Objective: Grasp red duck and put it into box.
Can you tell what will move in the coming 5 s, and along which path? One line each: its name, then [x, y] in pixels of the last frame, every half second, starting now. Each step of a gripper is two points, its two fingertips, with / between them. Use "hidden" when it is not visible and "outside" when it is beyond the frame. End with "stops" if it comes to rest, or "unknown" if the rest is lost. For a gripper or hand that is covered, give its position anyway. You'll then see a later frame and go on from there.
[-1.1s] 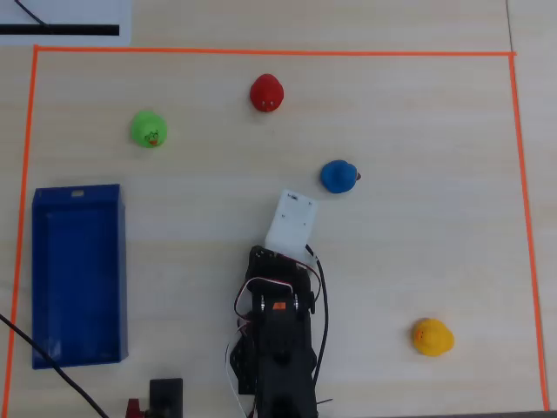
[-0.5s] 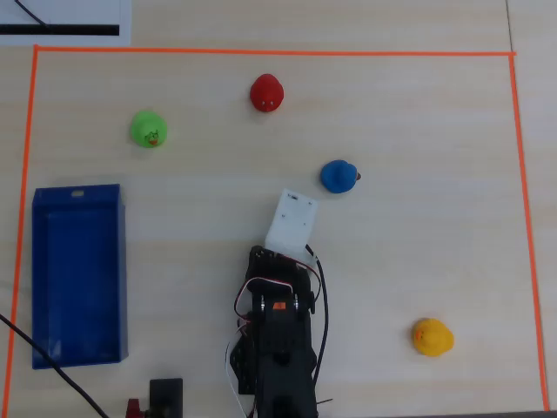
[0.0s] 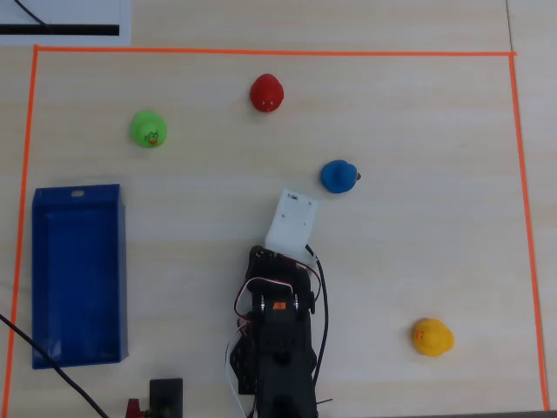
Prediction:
gripper: [275, 258]/[264, 253] [275, 258]/[264, 253] [275, 258]/[264, 253] [276, 258]/[272, 256] [288, 195]/[236, 176] [300, 120]/[248, 94] [296, 108]/[249, 82] [286, 106]/[241, 80] [283, 98]/[261, 84] [295, 107]/[291, 104] [159, 203]/[153, 200]

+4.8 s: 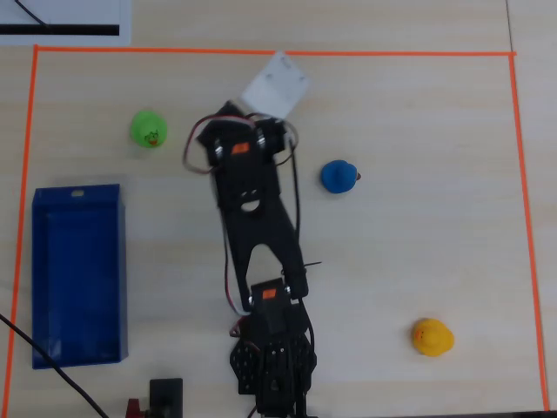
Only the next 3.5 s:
gripper: [234, 144]/[230, 140] [110, 251]/[104, 250] [66, 264]/[60, 264] [87, 256]/[56, 255] [167, 193]/[167, 193] [258, 252]/[258, 252] [273, 258]/[273, 258] [274, 259]/[274, 259]

